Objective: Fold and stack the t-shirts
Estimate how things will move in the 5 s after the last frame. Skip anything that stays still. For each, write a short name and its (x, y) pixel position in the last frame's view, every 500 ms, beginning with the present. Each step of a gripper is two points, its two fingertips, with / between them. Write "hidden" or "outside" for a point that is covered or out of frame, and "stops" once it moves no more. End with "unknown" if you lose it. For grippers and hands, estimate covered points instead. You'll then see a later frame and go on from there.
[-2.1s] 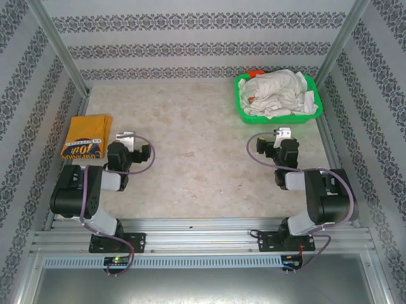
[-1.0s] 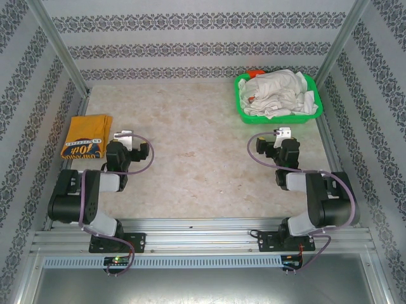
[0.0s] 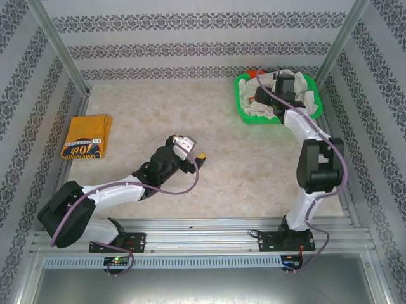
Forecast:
white t-shirt with robot print: (275, 93) (275, 93) (275, 93) (274, 87) (274, 73) (273, 58) (238, 72) (202, 87) (203, 101) (214, 123) (214, 123)
robot's left gripper: (187, 139)/(206, 154) (184, 139)/(203, 153) (188, 142)/(207, 155) (189, 142)/(208, 156) (191, 141)/(209, 154) (195, 140)/(213, 154) (180, 131)/(200, 142) (156, 133)/(176, 139) (156, 142)/(176, 146) (169, 145)/(188, 145) (190, 149)/(201, 148)
robot's right gripper: (261, 89)/(278, 92) (268, 85)/(268, 85) (262, 72)/(274, 74) (263, 83)/(263, 83) (272, 54)/(272, 54) (287, 2)/(287, 2) (235, 24)/(235, 24) (207, 24)/(207, 24) (239, 76)/(247, 79) (251, 95)/(267, 99) (220, 99)/(233, 95)

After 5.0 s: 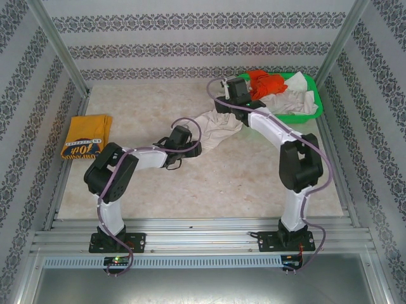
white t-shirt with robot print: (214, 123) (214, 123) (223, 89) (225, 94) (217, 103) (200, 117) (176, 137) (174, 138) (182, 137) (189, 136) (193, 137)
robot's left gripper: (189, 149)/(201, 147) (195, 148)/(195, 148) (170, 103)/(170, 103) (149, 81)/(149, 81) (184, 127)/(184, 127) (196, 153)/(212, 155) (149, 153)/(168, 148) (119, 160)/(134, 146) (117, 157)/(132, 142) (135, 165)/(141, 156) (142, 159)/(142, 159)
robot's right gripper: (220, 98)/(234, 95) (231, 93)/(231, 93) (266, 29)/(267, 29) (281, 29)/(281, 29) (238, 27)/(238, 27) (162, 70)/(172, 66) (200, 122)/(215, 120) (204, 166)/(210, 164) (245, 135)/(245, 135) (251, 137)/(251, 137) (249, 139)/(249, 139)

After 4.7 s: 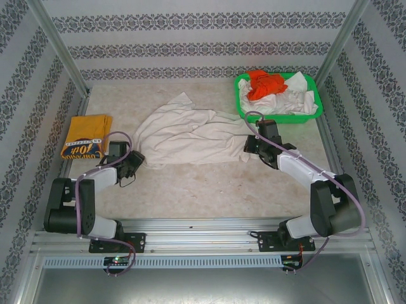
white t-shirt with robot print: (189, 136) (196, 139) (202, 141) (208, 145) stops
robot's left gripper: (139, 164)/(144, 157) (142, 148)/(142, 148) (117, 114)/(117, 114) (118, 105)/(118, 105) (137, 110)/(137, 110) (132, 115)/(149, 104) (152, 145)/(162, 139) (152, 149)/(158, 145) (156, 146)/(160, 143) (159, 143)/(159, 143) (153, 137)/(153, 137)
robot's right gripper: (249, 139)/(249, 139) (252, 135)/(252, 135) (281, 110)/(281, 110) (274, 94)/(274, 94) (259, 106)/(259, 106) (258, 106)/(258, 106) (259, 108)/(259, 108) (261, 110)/(261, 110) (261, 109)/(261, 109) (258, 109)/(265, 111) (266, 130)/(278, 135)

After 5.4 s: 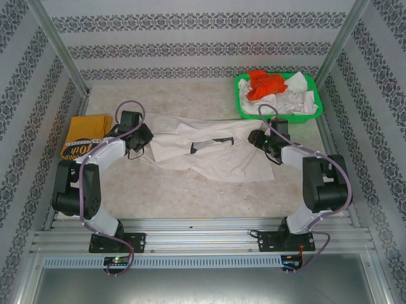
white t-shirt with robot print: (206, 147) (206, 147) (213, 154) (211, 158) (211, 158) (211, 158) (211, 158) (212, 158) (211, 154) (210, 150) (204, 148)
robot's left gripper: (152, 135)/(152, 135) (149, 134)/(149, 134) (144, 133)/(144, 133) (145, 140)/(145, 140) (140, 140)/(140, 140) (140, 140)/(140, 140) (141, 139)/(141, 139) (141, 138)/(141, 138) (135, 132)/(135, 132) (105, 114)/(105, 114) (101, 108)/(101, 108)
robot's right gripper: (252, 133)/(258, 137) (253, 125)/(253, 125) (271, 132)/(271, 132) (257, 139)/(257, 139) (249, 132)/(263, 137) (246, 141)/(251, 145) (245, 138)/(248, 140) (246, 138)/(246, 138) (266, 119)/(266, 119) (302, 106)/(302, 106) (277, 98)/(277, 98)

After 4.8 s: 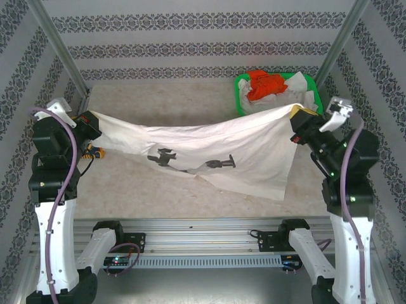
white t-shirt with robot print: (211, 150) (193, 144) (186, 113) (179, 96) (168, 120) (167, 107) (168, 116) (170, 126) (172, 133) stops
robot's left gripper: (95, 110)/(95, 110) (108, 97)/(108, 97) (74, 43)/(74, 43) (45, 39)/(45, 39) (59, 40)/(59, 40) (69, 24)/(69, 24) (59, 31)/(59, 31) (109, 146)/(109, 146) (108, 164)/(108, 164) (99, 185)/(110, 167) (121, 159)/(135, 143)
robot's right gripper: (295, 103)/(295, 103) (247, 85)/(247, 85) (257, 39)/(257, 39) (297, 40)/(297, 40) (279, 42)/(279, 42) (255, 18)/(255, 18) (250, 17)/(250, 17) (240, 131)/(240, 131) (249, 158)/(249, 158) (248, 156)/(260, 161) (214, 140)/(228, 141)

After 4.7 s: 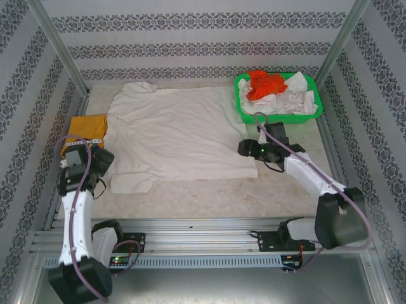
robot's left gripper: (98, 174)/(111, 154) (124, 160)/(138, 144) (118, 168)/(132, 151) (107, 183)/(115, 169) (118, 189)/(122, 181) (119, 191)/(119, 191) (112, 205)/(120, 186) (114, 194)/(122, 179) (120, 188)/(122, 185) (119, 182)/(119, 182) (119, 182)/(119, 182)
robot's right gripper: (240, 146)/(254, 149) (213, 141)/(227, 143) (213, 139)/(227, 141) (203, 138)/(217, 138) (206, 137)/(219, 138) (208, 139)/(222, 140) (210, 136)/(223, 138) (211, 135)/(224, 137) (212, 135)/(225, 137) (241, 149)/(253, 155) (246, 168)/(256, 173)

